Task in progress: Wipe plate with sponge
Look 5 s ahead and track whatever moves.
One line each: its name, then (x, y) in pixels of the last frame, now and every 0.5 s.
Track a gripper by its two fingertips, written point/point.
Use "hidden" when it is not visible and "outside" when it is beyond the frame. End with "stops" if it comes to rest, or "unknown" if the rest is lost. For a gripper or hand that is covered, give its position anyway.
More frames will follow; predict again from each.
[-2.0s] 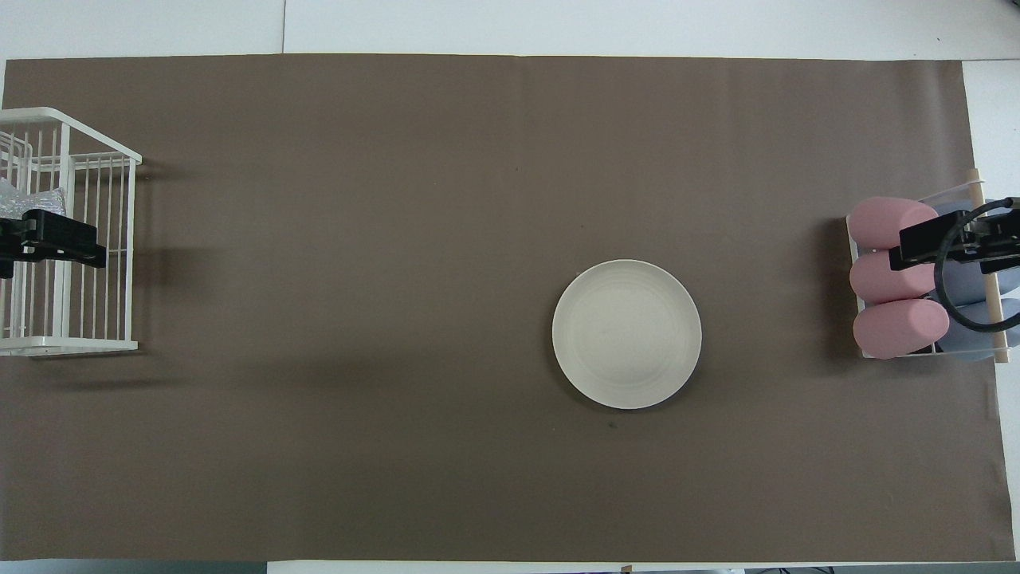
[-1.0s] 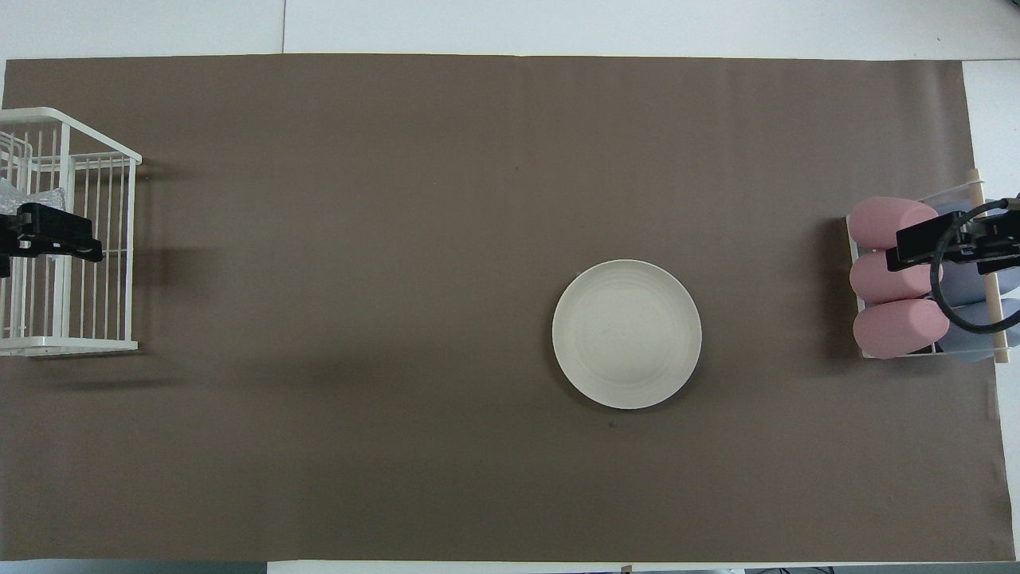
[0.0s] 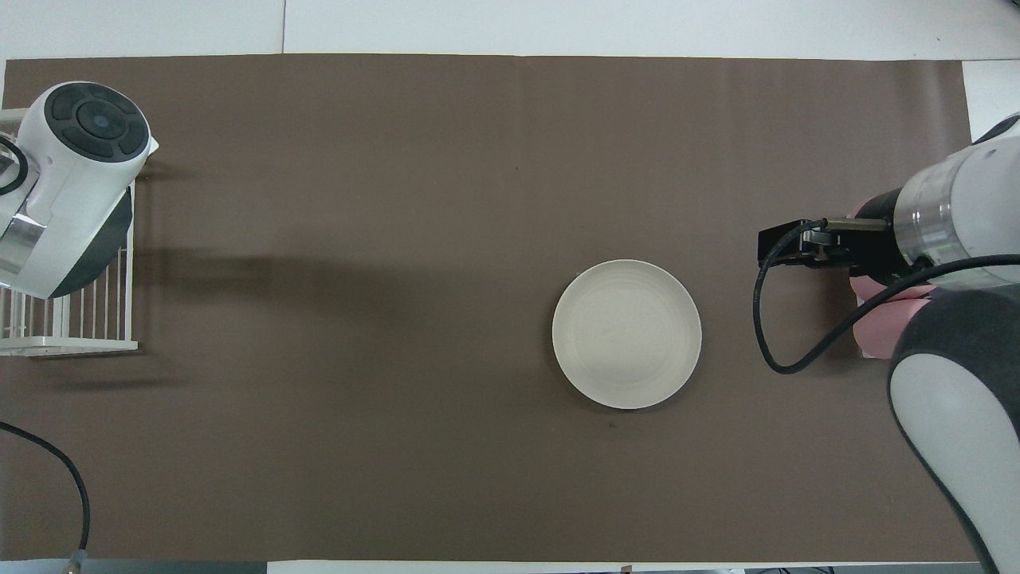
silver mesh sponge: hidden hidden hidden hidden (29, 228) (36, 250) (96, 290) (113, 308) (237, 336) (294, 346) (320, 348)
robot's left gripper: (85, 213)/outside (78, 207)/outside (62, 205)/(18, 209) (43, 203)/(39, 204) (27, 196)/(23, 198) (35, 224)/(30, 225) (93, 268)/(89, 270) (123, 293)/(121, 296) (211, 312)/(212, 315) (288, 326)/(289, 329) (299, 327)/(300, 329)
robot's right gripper: (848, 264)/(763, 256) (786, 229)/(707, 219) (781, 233)/(704, 210) (765, 173)/(680, 148) (608, 233)/(539, 176) (568, 297)/(521, 221) (510, 347)/(487, 262) (433, 376)/(424, 290) (426, 368)/(418, 282) (372, 369)/(366, 285) (352, 382)/(348, 299)

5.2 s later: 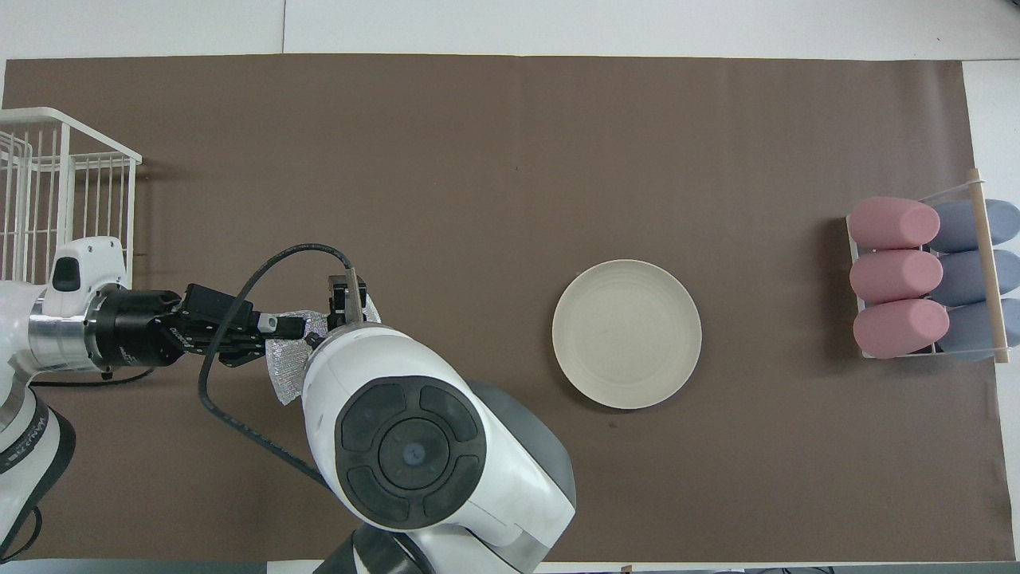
silver mesh sponge: (320, 346) (319, 349) (322, 352) (327, 356) (488, 346) (576, 336) (587, 340) (587, 347) (631, 331) (601, 347) (598, 349)
robot's left gripper: (299, 326)/(300, 329) (299, 326)/(300, 328) (303, 329)/(304, 331) (289, 322)/(302, 351) (259, 324)/(257, 354) (227, 321)/(204, 342) (221, 310)/(188, 328) (227, 314)/(189, 329) stops
robot's right gripper: (345, 388)/(341, 306) (345, 373)/(342, 322) (343, 348)/(343, 340) (355, 357)/(354, 349) (514, 329)/(510, 323) (602, 325)/(598, 320) (589, 336)/(586, 331) (598, 335)/(595, 330) (646, 315)/(643, 310) (615, 330)/(611, 325) (605, 336)/(601, 331)

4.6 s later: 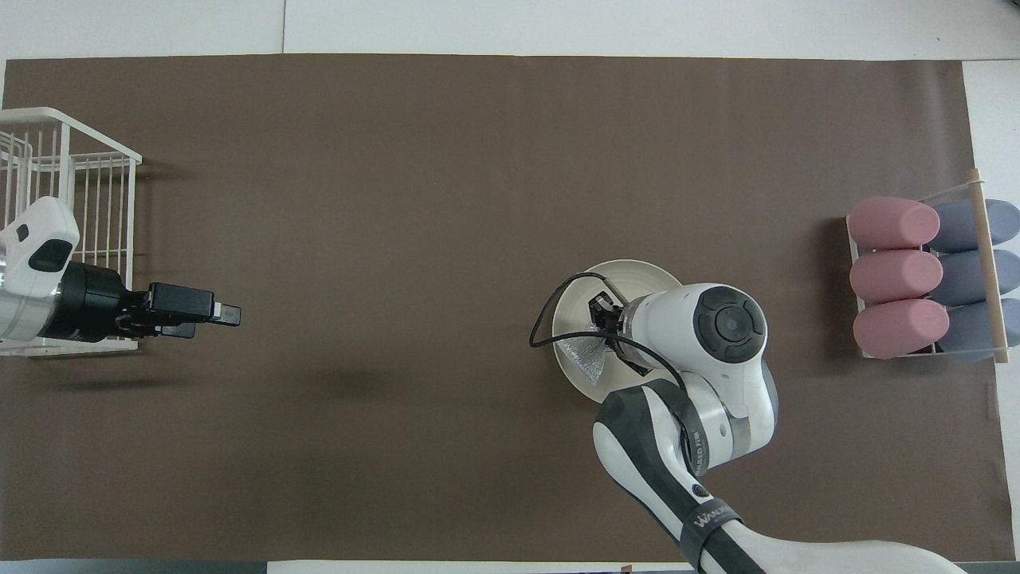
silver mesh sponge: (588, 354) (603, 347) (633, 332) (580, 360) (566, 342) (571, 339) (490, 348) hidden hidden hidden hidden
robot's left gripper: (234, 315)/(193, 328) (234, 315)/(192, 329) (234, 312)/(192, 327) (233, 312)/(192, 327) (233, 310)/(191, 326) (238, 307)/(196, 325) (230, 301)/(219, 333) (296, 340)/(294, 358) (381, 355)/(368, 363) (425, 353)/(406, 358) (428, 354)/(424, 356)
robot's right gripper: (595, 341)/(592, 337) (618, 329)/(614, 324) (647, 316)/(643, 312) (596, 341)/(592, 337) (582, 327)/(579, 322) (603, 325)/(600, 317) (516, 342)/(514, 333) (462, 337)/(460, 328) stops

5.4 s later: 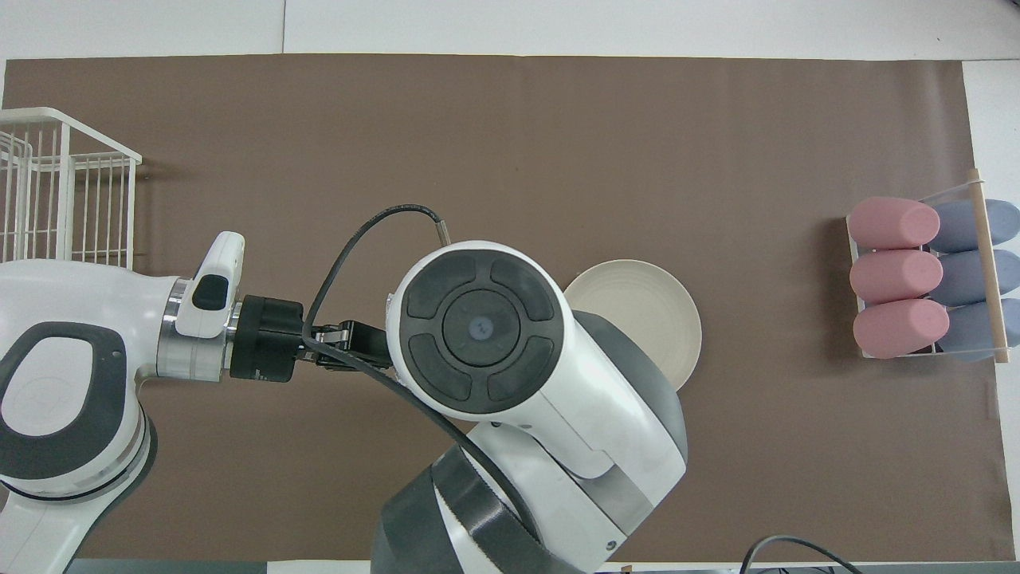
silver mesh sponge: hidden (427, 331) (364, 317) (279, 313) (178, 312) (96, 309) hidden hidden hidden hidden hidden
robot's left gripper: (426, 354)/(425, 355) (422, 350)/(420, 352) (371, 331)/(369, 332) (288, 330)/(285, 331) (183, 330)/(178, 330) (65, 298)/(58, 298) outside outside (22, 216)/(16, 215) (25, 215)/(19, 215) (33, 213)/(21, 212)
robot's right gripper: (461, 338)/(458, 322) (508, 358)/(479, 286) (692, 318)/(627, 259) (848, 267)/(768, 231) (894, 281)/(805, 266) (928, 283)/(839, 273) (934, 281)/(845, 273) (979, 278)/(890, 270) (990, 254)/(903, 256) stops

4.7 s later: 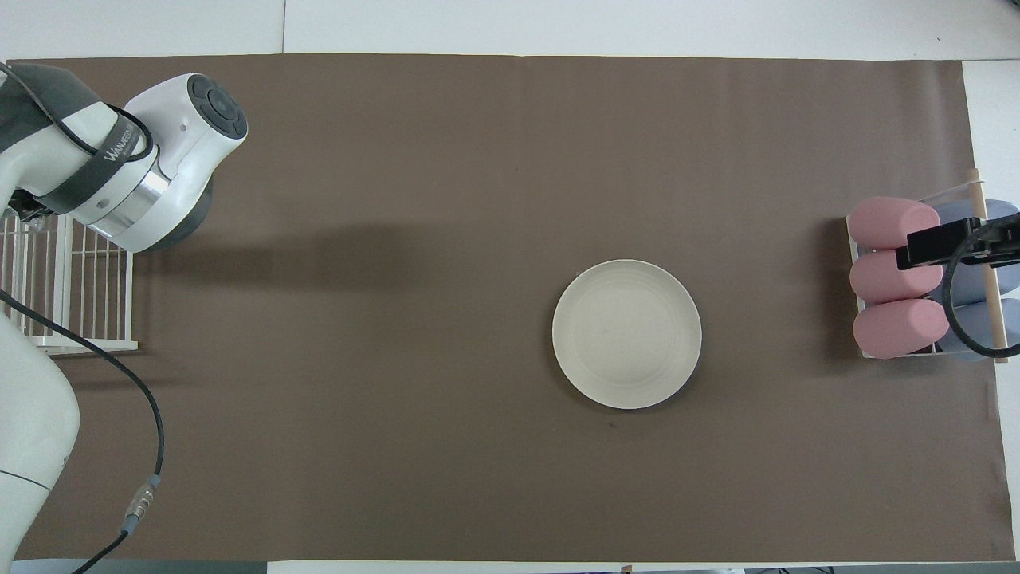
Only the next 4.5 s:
robot's left gripper: (27, 216)/(21, 216) (44, 211)/(13, 210) (73, 207)/outside (86, 211)/(5, 213) (77, 205)/outside (39, 235)/outside (98, 260)/(14, 281) (121, 266)/(41, 283) (119, 253)/(37, 269) (116, 251)/(34, 267)

